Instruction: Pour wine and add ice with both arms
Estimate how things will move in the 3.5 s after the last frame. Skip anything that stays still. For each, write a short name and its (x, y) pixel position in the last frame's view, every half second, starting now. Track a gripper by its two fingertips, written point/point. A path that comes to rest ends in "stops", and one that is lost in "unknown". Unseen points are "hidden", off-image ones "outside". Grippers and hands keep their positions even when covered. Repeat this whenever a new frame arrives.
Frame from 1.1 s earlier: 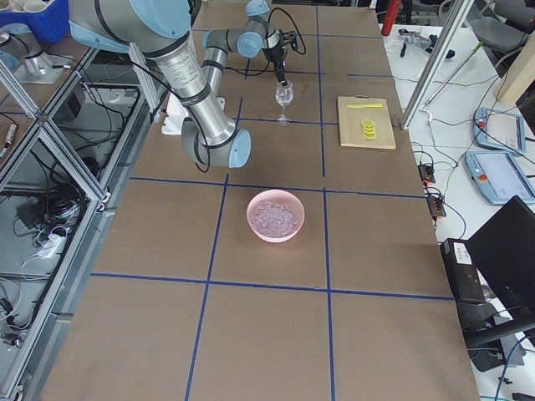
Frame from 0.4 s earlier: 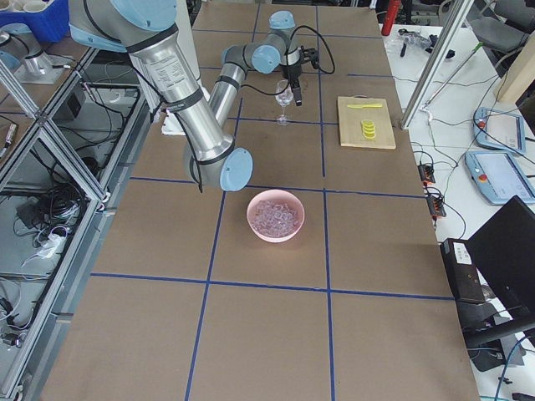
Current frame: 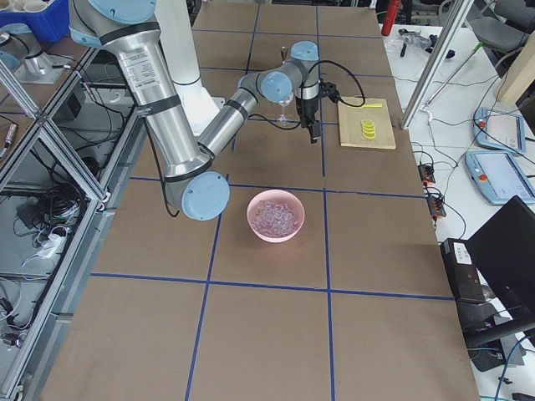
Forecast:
robot's right gripper: (304, 127)/(313, 141) (298, 185)/(308, 204) (277, 236)/(279, 263) (260, 256)/(260, 285) (253, 261)/(252, 290) stops

